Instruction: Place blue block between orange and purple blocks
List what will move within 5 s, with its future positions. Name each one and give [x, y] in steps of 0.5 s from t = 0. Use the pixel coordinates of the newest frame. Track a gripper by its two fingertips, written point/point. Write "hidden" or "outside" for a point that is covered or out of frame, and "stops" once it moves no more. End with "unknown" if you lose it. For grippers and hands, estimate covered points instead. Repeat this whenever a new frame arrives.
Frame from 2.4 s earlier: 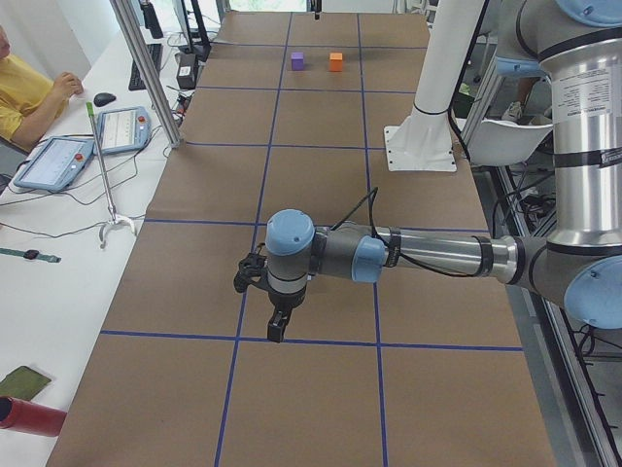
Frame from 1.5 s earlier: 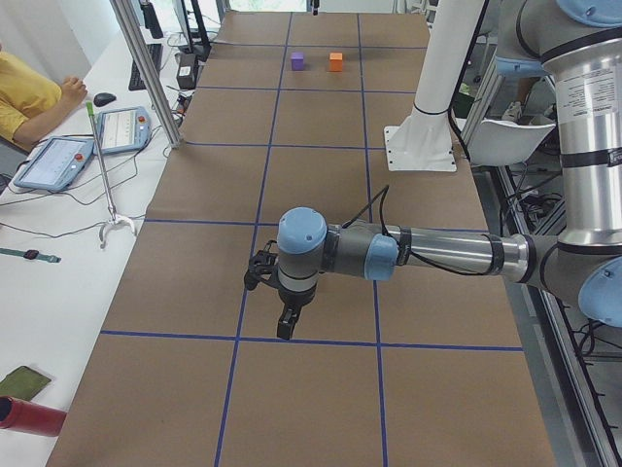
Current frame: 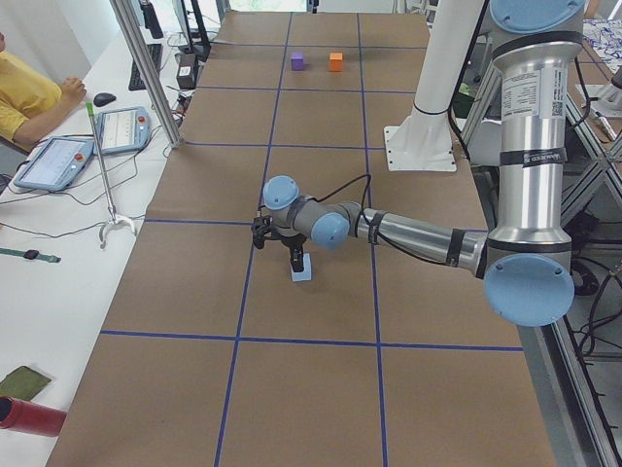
light blue block: [301, 268] [301, 268] [301, 268] [301, 268] [304, 216] [307, 161] [307, 130] [306, 132] [305, 136] stops
robot's left gripper: [300, 269]/[300, 242] [308, 270]/[305, 247] [305, 282]/[303, 259] [298, 280]/[297, 260] [294, 246]/[293, 231] [299, 169]/[299, 156] [303, 138]/[304, 129] [302, 141]/[304, 133] [300, 145]/[303, 137] [300, 148]/[302, 140] [295, 149]/[299, 137]
robot's right gripper: [315, 12]/[311, 4] [315, 13]/[311, 4] [315, 13]/[311, 4] [315, 13]/[312, 5] [315, 14]/[311, 7] [315, 15]/[309, 8] [317, 18]/[311, 13] [317, 20]/[311, 15] [315, 26]/[309, 21] [312, 37]/[308, 32] [305, 53]/[304, 49]

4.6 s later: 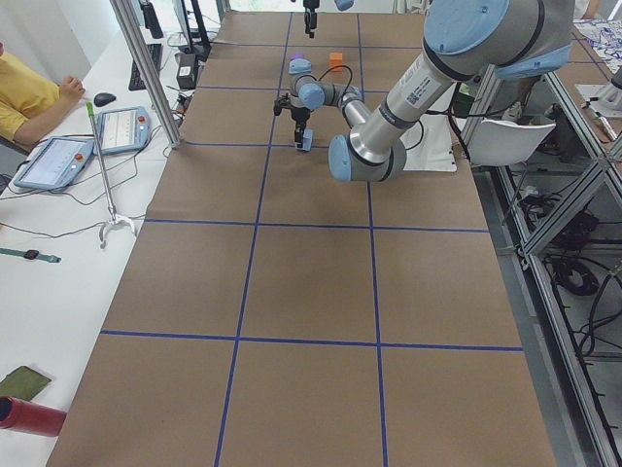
light blue block: [303, 140] [303, 140] [303, 140] [303, 140] [303, 140] [303, 140] [304, 139] [304, 137] hidden hidden [310, 52]
robot's left gripper: [300, 149]/[302, 141] [294, 146]/[297, 133] [292, 148]/[295, 131] [291, 170]/[293, 151] stops
robot's right gripper: [310, 39]/[307, 35] [304, 57]/[304, 53] [307, 83]/[308, 78] [312, 114]/[314, 107] [305, 131]/[308, 122] [301, 138]/[304, 128] [301, 143]/[303, 132] [300, 147]/[302, 138] [302, 124]/[304, 118] [303, 72]/[304, 67] [311, 48]/[310, 43]

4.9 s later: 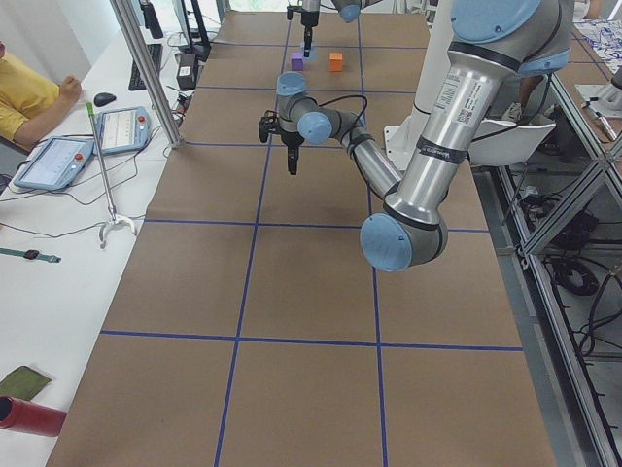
robot's right gripper: [309, 50]/[309, 44] [313, 50]/[313, 44] [315, 56]/[314, 50] [314, 62]/[313, 56] [313, 63]/[313, 58] [313, 64]/[312, 58] [312, 65]/[312, 59] [313, 66]/[313, 59] [312, 64]/[311, 55] [310, 46]/[309, 39] [304, 23]/[304, 17]

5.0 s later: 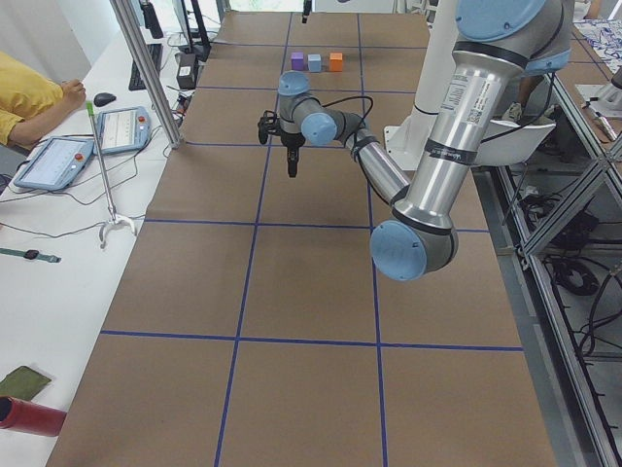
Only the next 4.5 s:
robot's left gripper: [292, 176]/[293, 156] [280, 227]/[289, 206] [259, 312]/[274, 281] [253, 320]/[269, 287] [254, 321]/[270, 288] [251, 314]/[269, 282] [247, 306]/[265, 274] [258, 298]/[275, 266] stops
robot's right gripper: [304, 23]/[304, 17] [300, 4]/outside [303, 0]/outside [304, 1]/outside [303, 0]/outside outside stops

